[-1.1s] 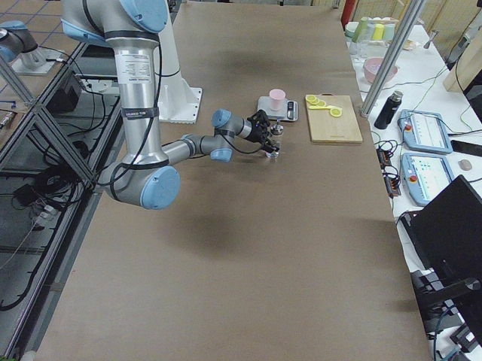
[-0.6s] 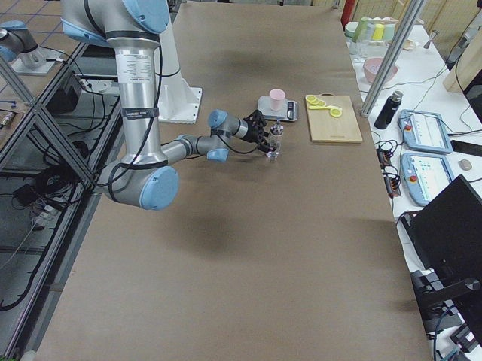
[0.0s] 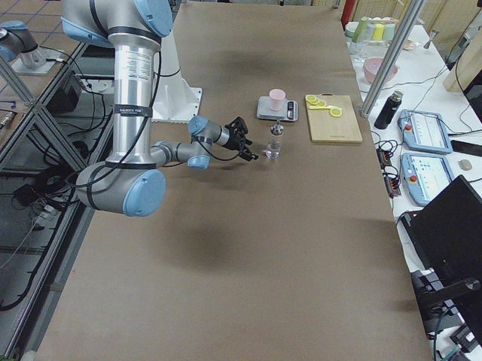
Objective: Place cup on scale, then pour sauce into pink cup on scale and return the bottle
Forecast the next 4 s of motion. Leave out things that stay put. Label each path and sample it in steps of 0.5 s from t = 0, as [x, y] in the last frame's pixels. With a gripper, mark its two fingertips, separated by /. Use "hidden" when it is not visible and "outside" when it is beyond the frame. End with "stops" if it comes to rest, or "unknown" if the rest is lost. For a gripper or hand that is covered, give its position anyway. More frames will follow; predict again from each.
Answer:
robot's right gripper: [252, 145]/[258, 158] [245, 149]/[252, 163] [257, 162]/[265, 177] [287, 178]/[293, 197] [304, 190]/[307, 213] [299, 211]/[301, 235] [286, 223]/[289, 248] stops

